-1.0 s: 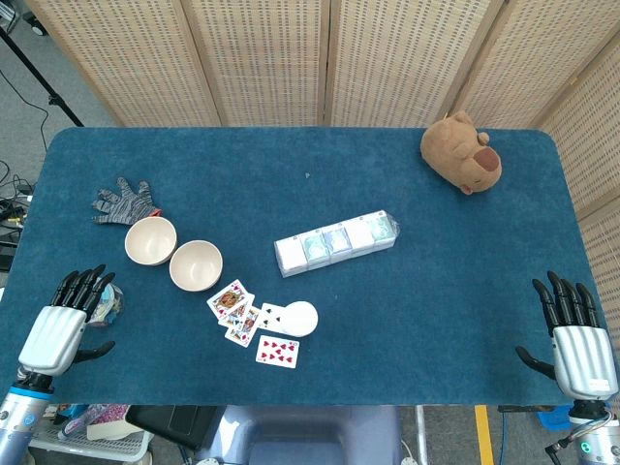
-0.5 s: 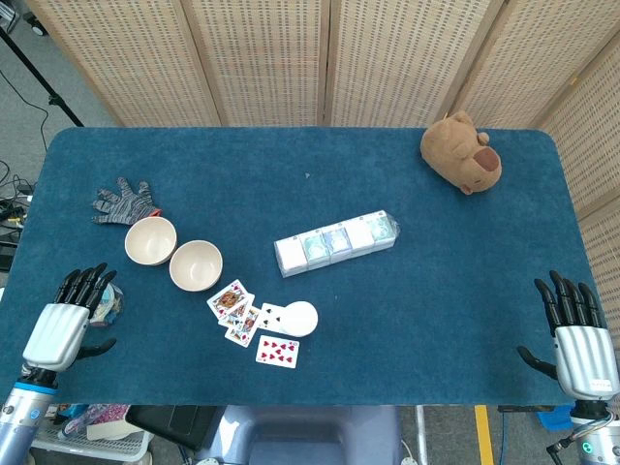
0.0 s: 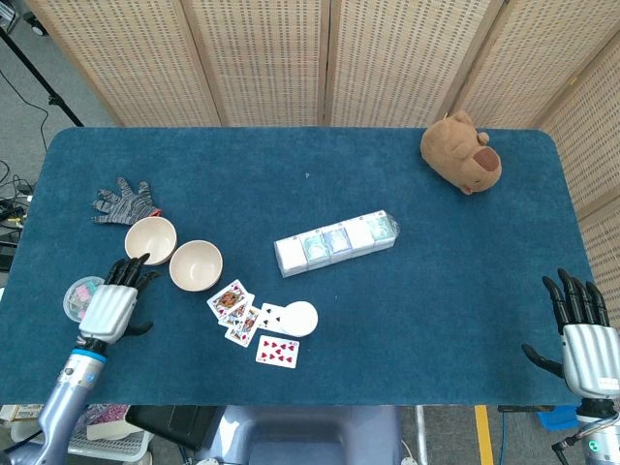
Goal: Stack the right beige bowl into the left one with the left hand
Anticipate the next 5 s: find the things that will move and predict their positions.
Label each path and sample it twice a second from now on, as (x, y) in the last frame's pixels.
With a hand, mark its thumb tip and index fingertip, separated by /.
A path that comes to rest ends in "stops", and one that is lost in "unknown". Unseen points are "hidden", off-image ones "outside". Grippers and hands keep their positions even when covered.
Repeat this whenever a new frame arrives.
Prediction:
beige bowl: (196, 265) (196, 265) (193, 264) (180, 246) (142, 233) (138, 234) (145, 237) (148, 239) stops
left robot hand: (152, 324)/(159, 273) (179, 300)/(184, 279) (178, 290)/(181, 281) (164, 271)/(167, 266) (131, 259)/(133, 255) (127, 260)/(128, 254) (133, 262)/(135, 257) (139, 274)/(136, 238) (143, 294)/(144, 243) (146, 306)/(152, 254) (149, 309)/(155, 257)
right robot hand: (524, 346)/(544, 278) (520, 345)/(541, 276) (520, 345)/(541, 277) (519, 346)/(540, 277) (516, 347)/(534, 279) stops
human hand: outside outside outside outside outside (151, 439)/(167, 434) (167, 416)/(191, 413) (170, 416)/(193, 414) (167, 416)/(190, 410) (141, 422)/(157, 416) outside

